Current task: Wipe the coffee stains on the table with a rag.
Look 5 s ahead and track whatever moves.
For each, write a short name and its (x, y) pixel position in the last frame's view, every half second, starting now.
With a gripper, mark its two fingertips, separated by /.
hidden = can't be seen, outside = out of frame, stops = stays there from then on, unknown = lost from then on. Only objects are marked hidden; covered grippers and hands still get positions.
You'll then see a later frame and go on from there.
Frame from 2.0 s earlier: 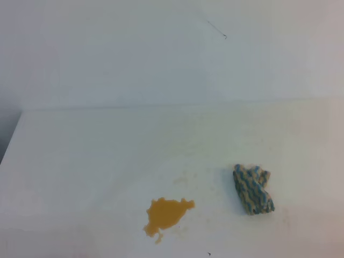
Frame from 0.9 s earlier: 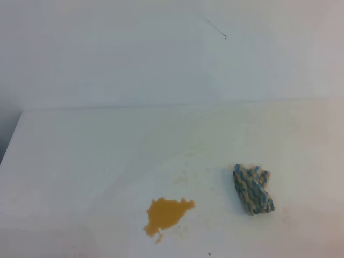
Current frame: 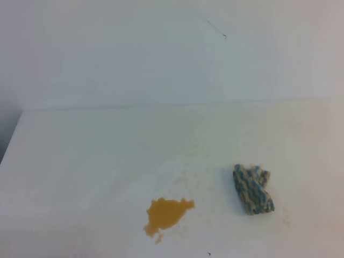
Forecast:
blue and beige zigzag rag: (253, 190) (253, 190) (253, 190) (253, 190) (253, 190) (253, 190) (253, 190) (245, 180) (173, 209) (157, 223) (186, 204)
robot's right gripper: outside outside outside outside (298, 101)/(298, 101) (266, 143)/(283, 136) (245, 181)/(279, 165) (248, 180)/(256, 176) (180, 194)/(183, 192) (162, 230)/(164, 227) (199, 196)/(201, 194)

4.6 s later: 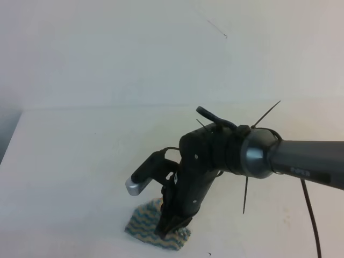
blue and beige zigzag rag: (157, 225) (193, 198) (224, 177) (251, 177) (281, 177) (278, 183) (279, 186) stops
robot's right gripper: (168, 226)/(170, 223) (208, 190)/(211, 188) (240, 176)/(243, 175) (268, 171)/(271, 170) (292, 167)/(295, 166) (282, 170)/(303, 164) (292, 136)/(301, 133) outside outside outside outside

